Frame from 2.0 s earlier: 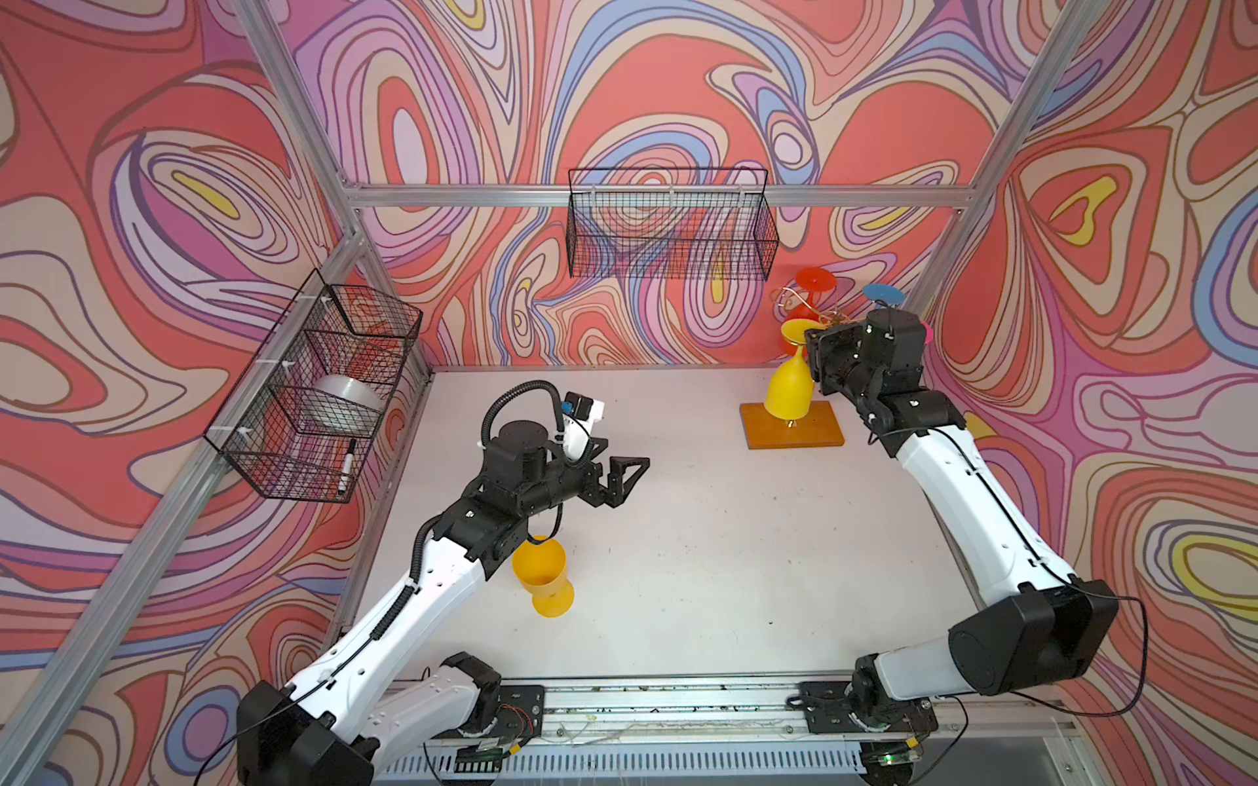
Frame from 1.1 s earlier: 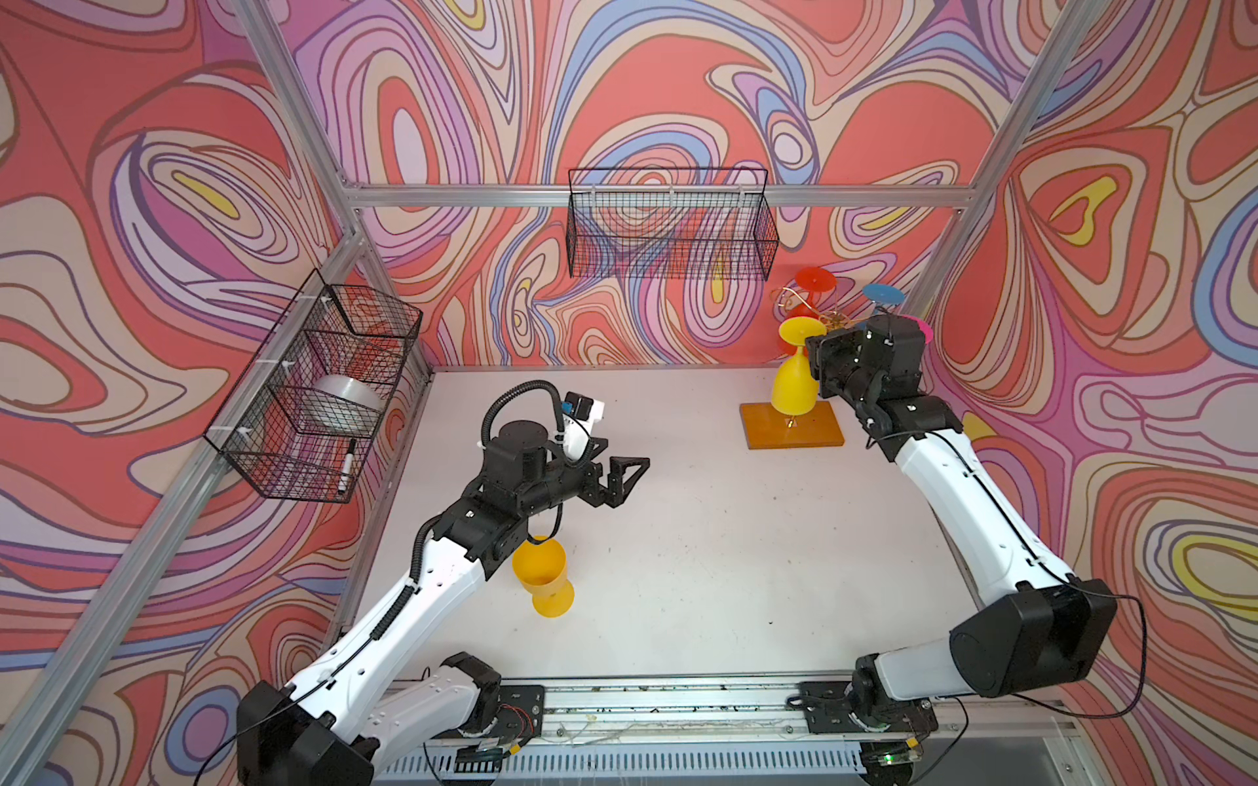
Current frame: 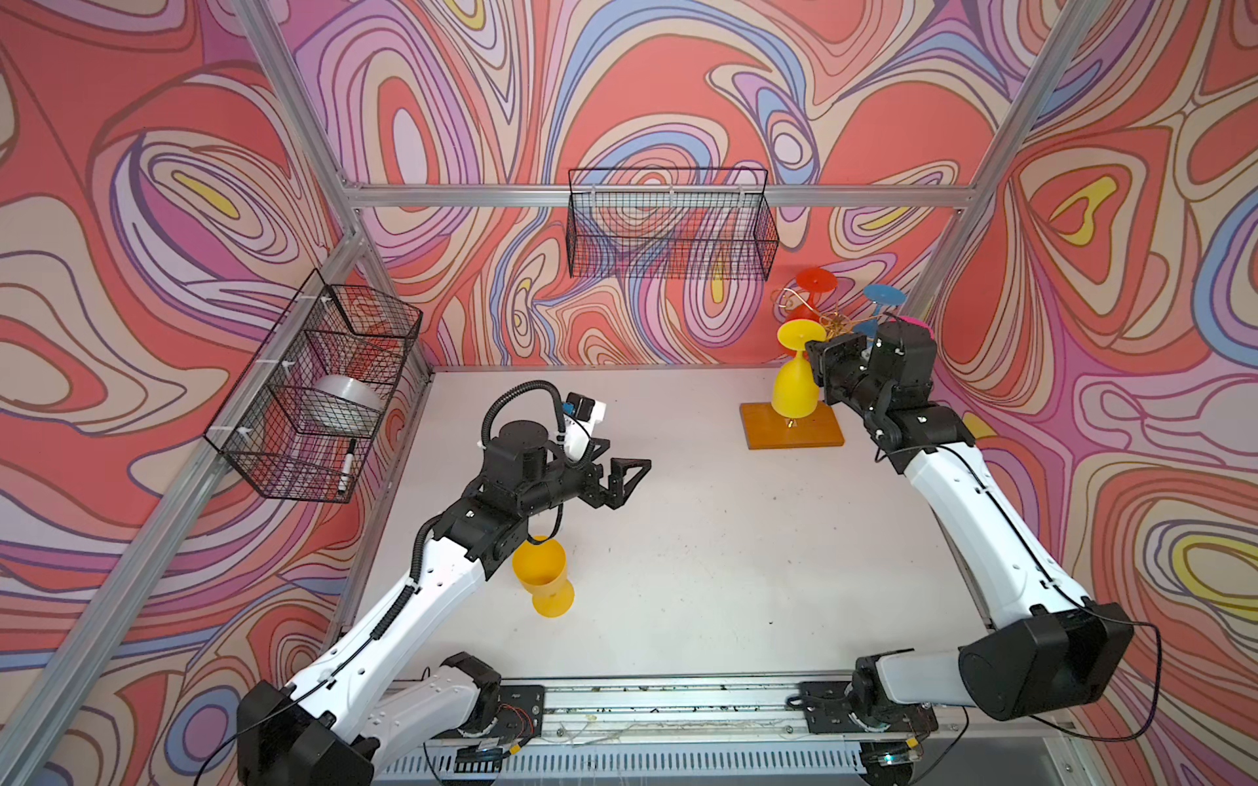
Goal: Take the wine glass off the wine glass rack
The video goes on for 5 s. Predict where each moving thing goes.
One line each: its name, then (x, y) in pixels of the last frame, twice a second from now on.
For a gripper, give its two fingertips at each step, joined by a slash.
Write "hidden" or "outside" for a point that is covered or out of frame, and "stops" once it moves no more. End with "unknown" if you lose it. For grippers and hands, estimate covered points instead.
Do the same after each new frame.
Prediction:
yellow wine glass: (796, 377) (792, 375) (788, 367) (787, 356) (796, 351) (808, 360) (815, 365) (812, 382) (779, 398) (715, 422) (686, 446)
robot's right gripper: (810, 343)/(810, 343) (805, 344)/(805, 344) (799, 337)/(799, 337) (797, 321)/(797, 321) (813, 315)/(813, 315) (820, 328)/(820, 328) (832, 332)/(832, 332) (826, 352)/(826, 352) (783, 375)/(783, 375) (711, 407)/(711, 407) (685, 440)/(685, 440)

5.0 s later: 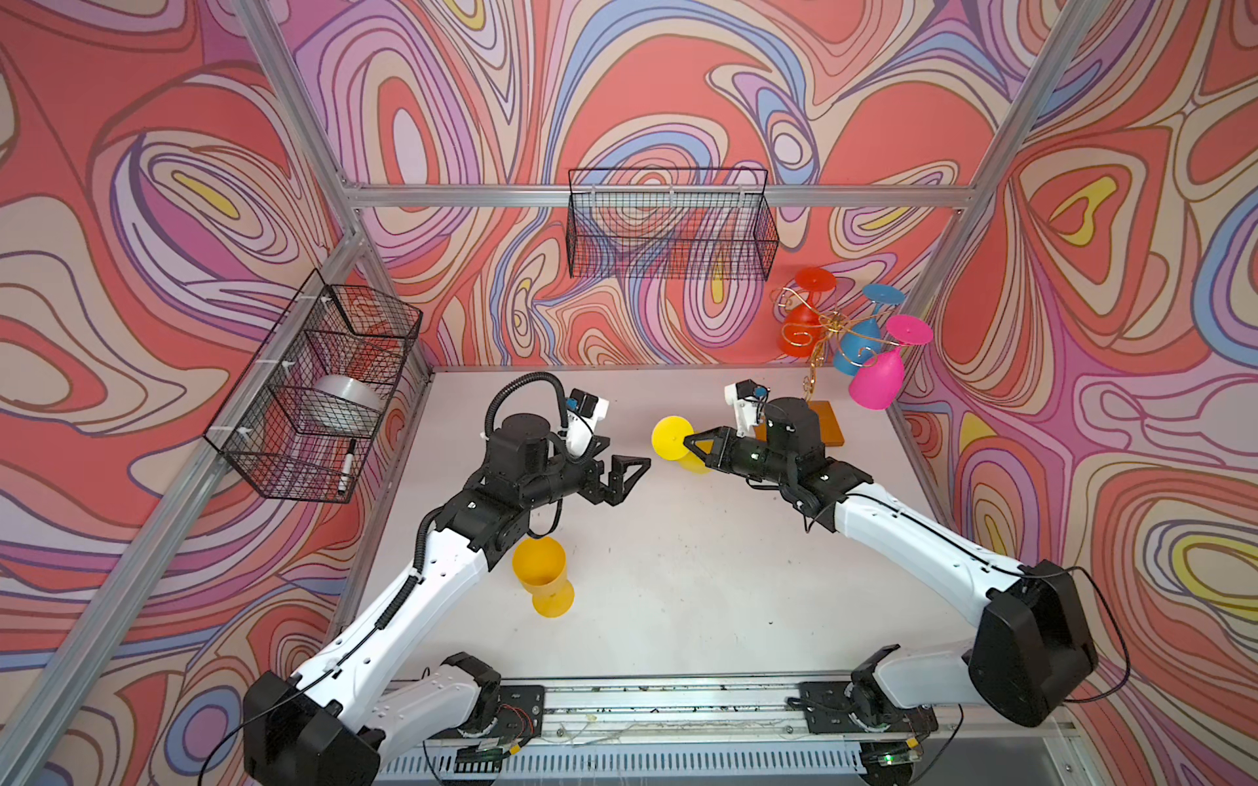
yellow wine glass: (686, 446) (690, 466) (684, 456) (686, 432) (688, 424) (671, 422) (669, 423) (675, 426) (668, 421) (650, 424) (641, 445)
robot's left gripper: (610, 442)/(648, 462) (607, 447)/(645, 463) (591, 442)/(633, 450) (570, 452)/(608, 437) (584, 468)/(610, 441) (601, 474)/(622, 446) (621, 479)/(635, 459) (630, 469)/(631, 467) (628, 468)/(629, 467) (586, 454)/(587, 453) (593, 462)/(594, 461)
robot's right gripper: (685, 440)/(685, 440) (686, 474)/(686, 474) (676, 487)/(676, 487) (671, 478)/(671, 478) (667, 477)/(667, 477) (651, 483)/(651, 483) (649, 482)/(649, 482) (648, 484)/(648, 484) (645, 490)/(665, 468) (646, 469)/(671, 447) (646, 461)/(670, 446)

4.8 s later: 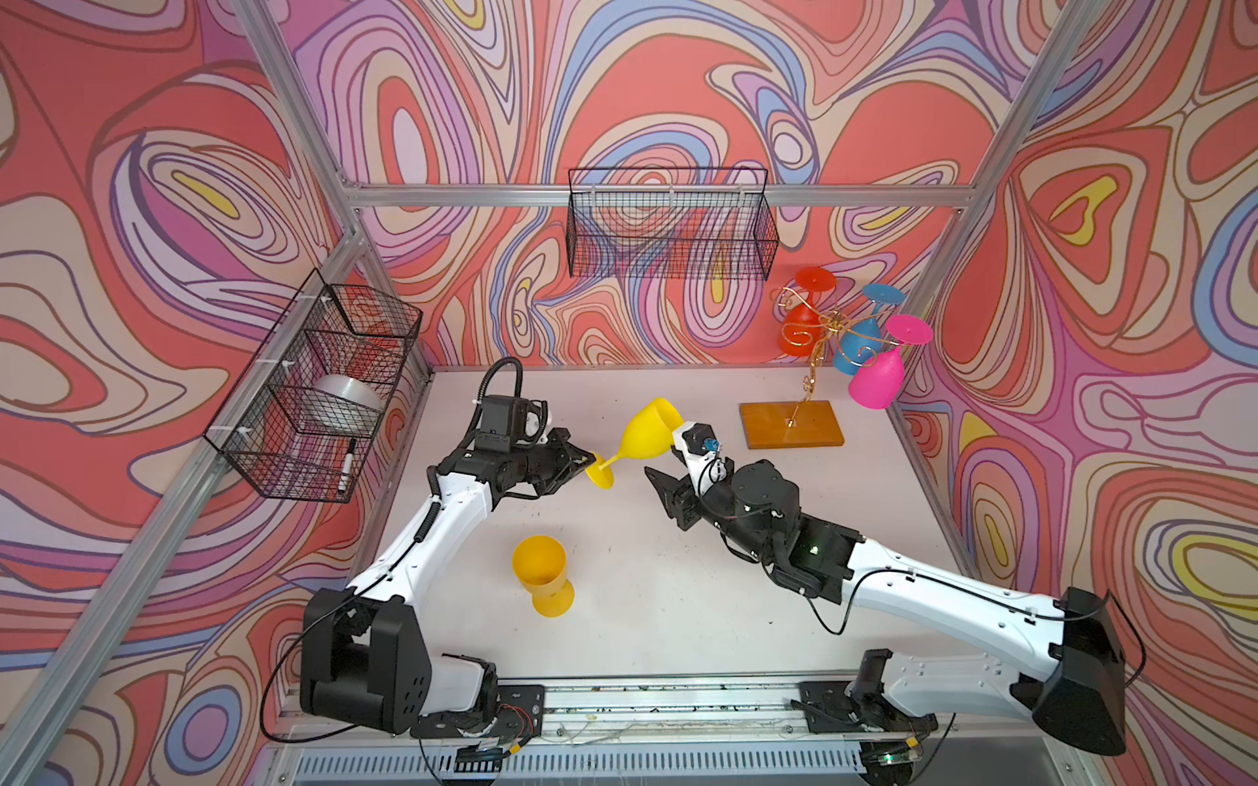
yellow wine glass: (641, 436) (642, 458) (643, 462) (638, 459) (633, 454) (633, 452) (647, 468) (631, 519) (620, 558) (612, 576) (604, 582)
robot's left gripper: (592, 460)/(593, 459) (595, 463)/(597, 462) (594, 462)/(595, 462) (588, 459)/(590, 459) (585, 456)/(586, 455) (578, 454)/(582, 452) (549, 458)/(579, 445) (535, 466)/(568, 449) stops
robot's right gripper: (646, 470)/(670, 452) (647, 458)/(668, 447) (652, 449)/(669, 443) (647, 459)/(659, 455) (646, 447)/(647, 446) (641, 442)/(641, 442) (655, 462)/(655, 462) (635, 528)/(635, 528) (620, 567)/(620, 567) (609, 593)/(609, 593) (600, 602)/(600, 602)

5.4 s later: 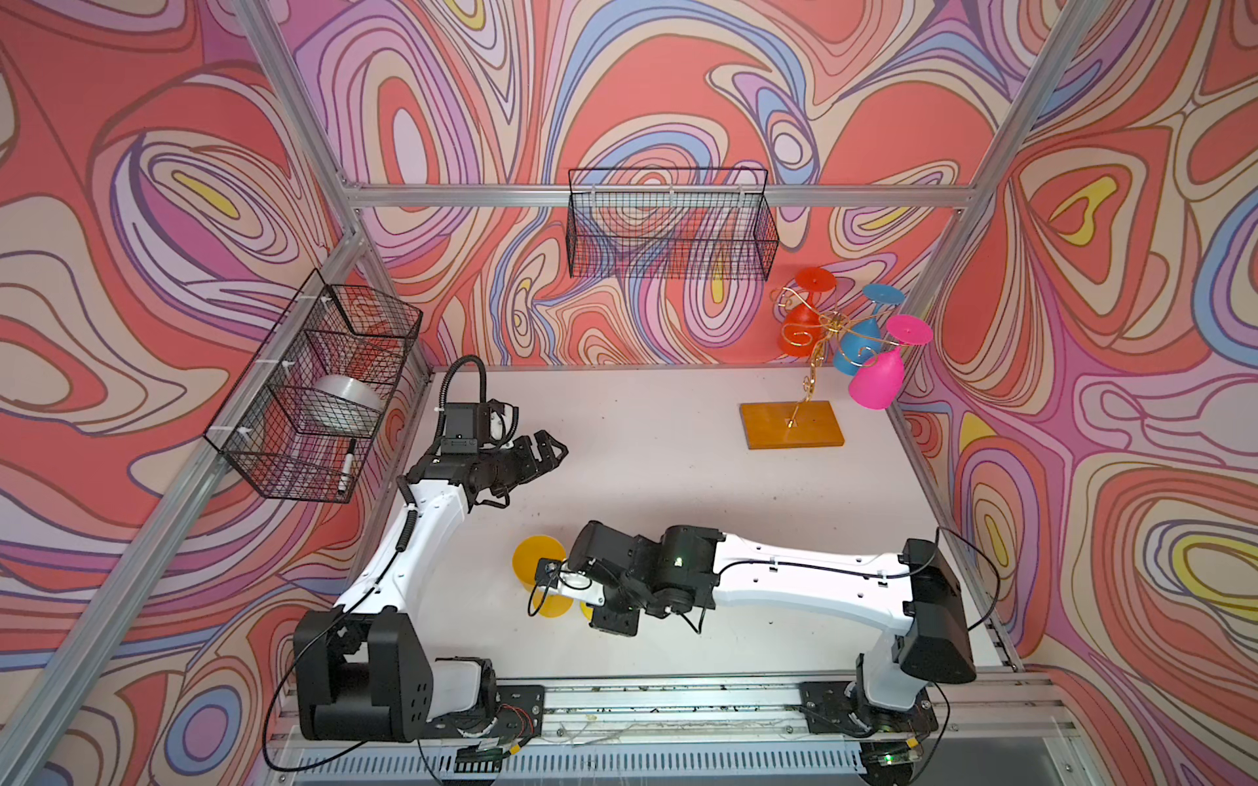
robot's left gripper: (527, 471)/(565, 451) (526, 471)/(564, 450) (526, 471)/(564, 450) (521, 463)/(561, 444) (522, 458)/(562, 442) (539, 452)/(580, 447) (562, 453)/(602, 460) (581, 459)/(620, 475) stops
robot's right gripper: (591, 603)/(591, 603) (593, 602)/(593, 602) (588, 608)/(592, 585) (584, 580)/(596, 536) (627, 467)/(656, 440) (741, 354)/(776, 354) (885, 309)/(912, 330) (954, 322)/(964, 351) (942, 327)/(941, 353) (932, 324)/(928, 346) (927, 329)/(923, 343)

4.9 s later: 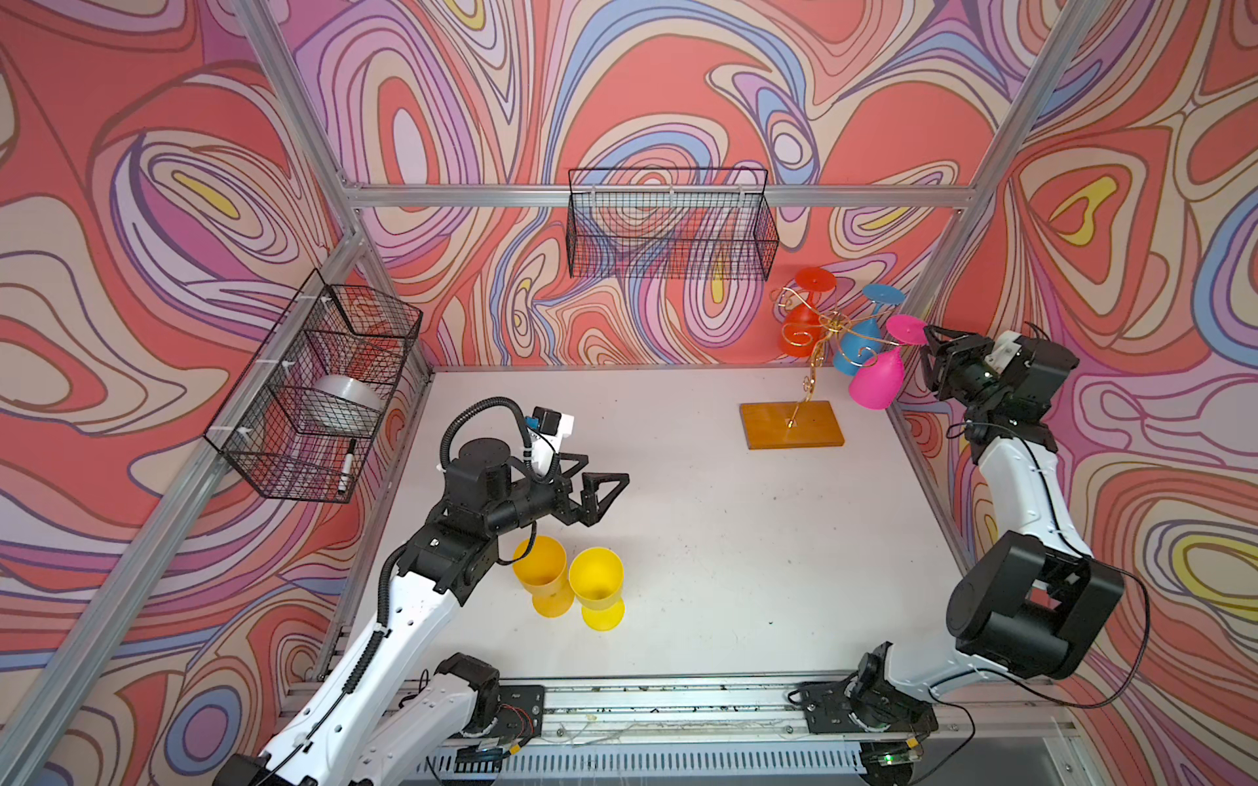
pink wine glass: (887, 367) (889, 367) (890, 360) (891, 357) (889, 359) (876, 361) (866, 357) (873, 352) (883, 352) (894, 352) (916, 370)
robot's right gripper: (928, 328)/(923, 345) (927, 330)/(924, 338) (931, 323)/(931, 323) (932, 323)/(932, 323) (935, 323)/(935, 323) (910, 327)/(910, 327) (899, 322)/(899, 322) (908, 315)/(908, 315) (918, 315)/(918, 315) (933, 319)/(933, 319) (956, 337)/(956, 337)

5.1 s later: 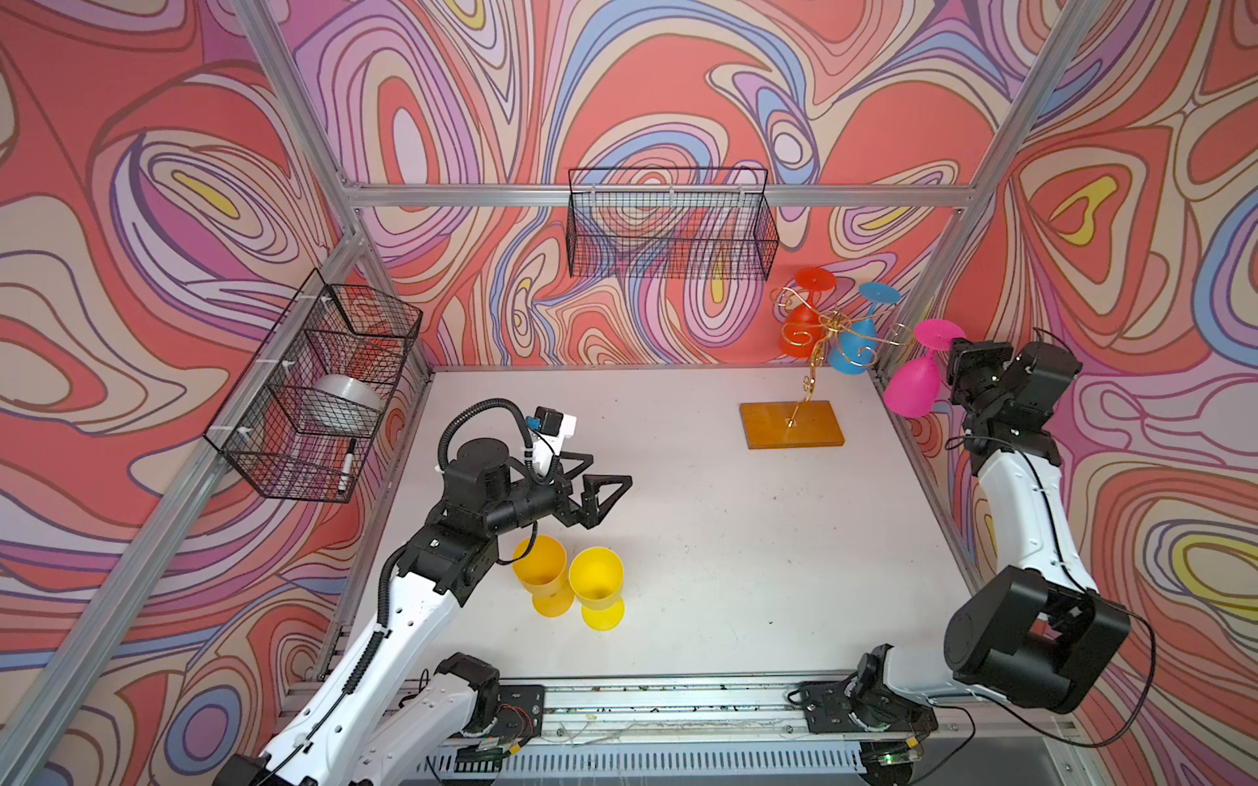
pink wine glass: (920, 373) (928, 403) (871, 432) (792, 456) (725, 448) (658, 440) (629, 422) (611, 405) (607, 384) stops
robot's left gripper: (593, 459)/(629, 481) (594, 460)/(630, 481) (594, 461)/(630, 481) (593, 463)/(630, 483) (585, 464)/(625, 480) (555, 456)/(595, 456) (527, 453)/(565, 435) (498, 463)/(529, 430) (503, 472)/(525, 433) (513, 470)/(529, 431) (526, 461)/(539, 424)
robot's right gripper: (957, 340)/(957, 340) (961, 366)/(961, 366) (888, 395)/(888, 395) (795, 422)/(795, 422) (700, 430)/(700, 430) (650, 432)/(650, 432) (612, 434)/(612, 434) (587, 441)/(587, 441) (574, 439)/(574, 439) stops

